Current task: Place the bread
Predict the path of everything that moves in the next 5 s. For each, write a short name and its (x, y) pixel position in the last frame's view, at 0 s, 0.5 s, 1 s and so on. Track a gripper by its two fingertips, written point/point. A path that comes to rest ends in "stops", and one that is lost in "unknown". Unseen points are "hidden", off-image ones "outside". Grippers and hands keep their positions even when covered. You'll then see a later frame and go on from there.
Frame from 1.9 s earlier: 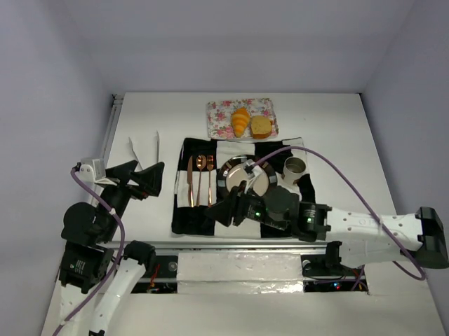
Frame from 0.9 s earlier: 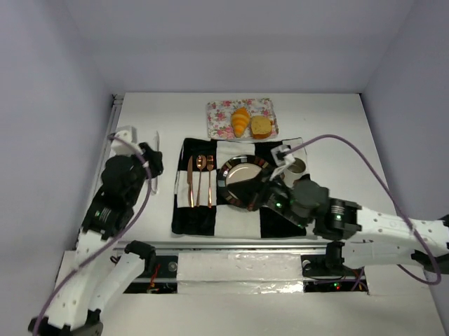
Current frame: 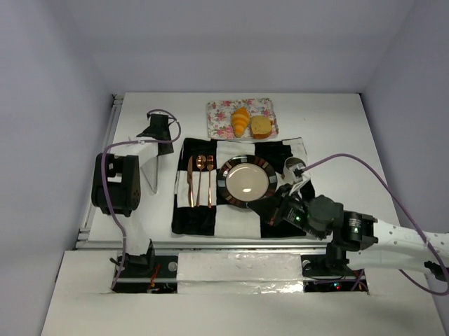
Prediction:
metal tongs: (148, 161) (148, 154) (159, 149) (181, 156) (192, 170) (192, 172) (194, 163) (218, 143) (244, 131) (247, 125) (246, 128)
robot's left gripper: (157, 151)/(165, 149) (158, 147)/(159, 147) (158, 110)/(158, 110) (192, 142)/(192, 143) (194, 151)/(194, 152) (194, 154)/(194, 154) (197, 155)/(193, 162) (190, 151)/(197, 162) (172, 162)/(191, 167) (172, 167)/(192, 172) (172, 167)/(192, 172)
robot's right gripper: (247, 202)/(248, 202) (238, 207)/(241, 206) (213, 207)/(226, 202) (200, 181)/(211, 176) (181, 197)/(192, 191) (178, 197)/(183, 193) (185, 185)/(189, 184) (207, 157)/(210, 158) (241, 148)/(249, 150) (244, 139)/(253, 140) (245, 145)/(256, 144)

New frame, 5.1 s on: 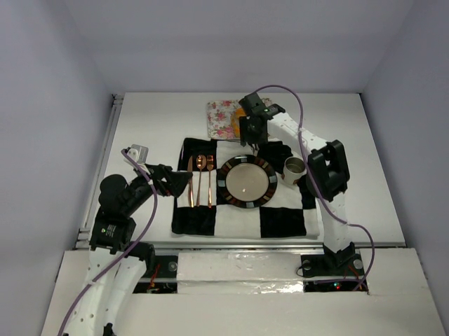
metal tongs: (246, 129) (250, 134) (252, 159) (252, 197) (251, 177) (269, 141) (272, 137) (274, 140) (276, 142) (276, 143) (274, 137)
croissant: (239, 122) (237, 120) (233, 140) (234, 181) stops
robot's right gripper: (245, 145)/(256, 144) (247, 142)/(253, 142) (247, 178)/(253, 178) (251, 213)/(257, 213) (244, 197)/(255, 197) (265, 149)/(274, 151) (268, 151)/(275, 153) (269, 153)/(277, 155) (270, 152)/(278, 155) (270, 156)/(273, 157) (268, 143)/(271, 144)

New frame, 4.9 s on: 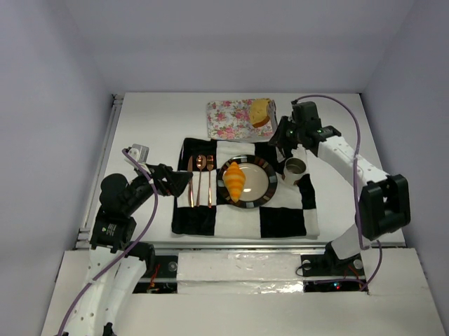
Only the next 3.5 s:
metal tongs: (275, 128) (270, 170) (276, 198) (277, 194) (295, 141) (321, 130) (327, 136) (327, 138)
bread slice: (260, 113) (246, 150) (250, 175) (250, 180) stops
robot's right gripper: (268, 143)/(271, 144) (264, 185)/(266, 186) (268, 215)/(271, 215) (269, 215)/(276, 217) (275, 153)/(282, 155) (319, 141)/(325, 144) (317, 145)/(335, 149) (312, 114)/(312, 114)

